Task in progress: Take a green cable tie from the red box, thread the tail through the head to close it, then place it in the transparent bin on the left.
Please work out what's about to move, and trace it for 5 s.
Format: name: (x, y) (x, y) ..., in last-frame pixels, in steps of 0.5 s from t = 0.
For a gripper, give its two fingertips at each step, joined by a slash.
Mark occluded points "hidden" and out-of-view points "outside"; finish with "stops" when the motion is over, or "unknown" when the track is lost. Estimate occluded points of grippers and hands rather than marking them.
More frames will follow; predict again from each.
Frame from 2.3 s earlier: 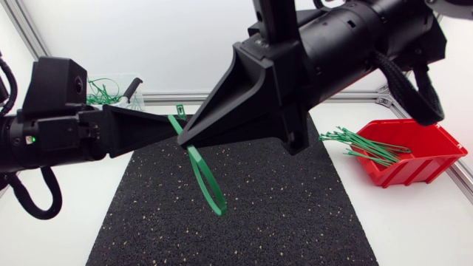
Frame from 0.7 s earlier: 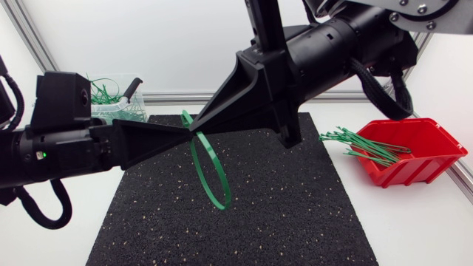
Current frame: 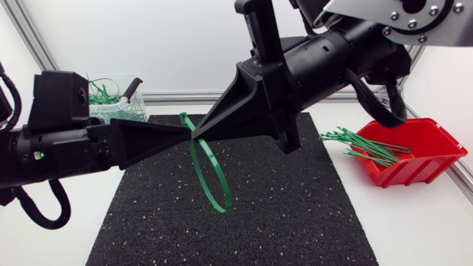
green cable tie: (207, 166) (207, 166) (206, 162) (210, 162) (214, 163) (213, 166) (209, 169) (201, 177) (202, 181) stops
robot's left gripper: (192, 135)/(192, 135) (195, 138)/(195, 138) (192, 127)/(192, 127) (197, 131)/(197, 131) (203, 137)/(203, 137) (204, 141)/(204, 141) (199, 142)/(199, 142) (194, 155)/(194, 155) (197, 153)/(197, 153) (198, 154)/(198, 154) (199, 158)/(199, 158)
robot's right gripper: (188, 139)/(188, 139) (187, 137)/(187, 137) (184, 141)/(184, 141) (188, 134)/(188, 134) (190, 130)/(190, 130) (185, 127)/(185, 127) (182, 122)/(187, 130) (194, 102)/(205, 122) (172, 119)/(183, 133) (172, 128)/(177, 135) (174, 132)/(174, 132)

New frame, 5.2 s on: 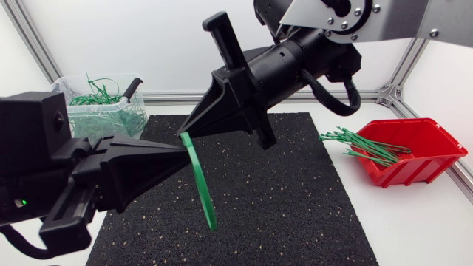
green cable tie: (200, 182) (202, 174) (205, 167) (186, 123) (101, 52) (63, 45) (64, 85) (67, 98) stops
robot's left gripper: (198, 158)/(198, 158) (198, 159)/(198, 159) (199, 153)/(199, 153) (174, 109)/(174, 109) (83, 42)/(83, 42) (39, 26)/(39, 26) (36, 50)/(42, 51) (20, 48)/(57, 51) (27, 27)/(72, 34) (26, 41)/(76, 51) (26, 80)/(78, 88)
robot's right gripper: (175, 136)/(175, 136) (176, 137)/(176, 137) (183, 102)/(196, 121) (237, 104)/(262, 138) (274, 123)/(308, 138) (291, 131)/(327, 143) (297, 133)/(333, 144) (303, 133)/(340, 144) (350, 115)/(391, 118) (396, 121)/(445, 119) (411, 135)/(466, 132)

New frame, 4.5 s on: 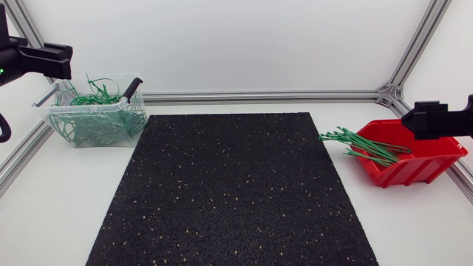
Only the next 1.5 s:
robot's left gripper: (26, 41)/(76, 51) (26, 80)/(78, 88) (27, 113)/(79, 119) (49, 154)/(94, 157)
robot's right gripper: (396, 121)/(445, 119) (411, 135)/(466, 132) (414, 152)/(470, 152) (390, 155)/(439, 155)

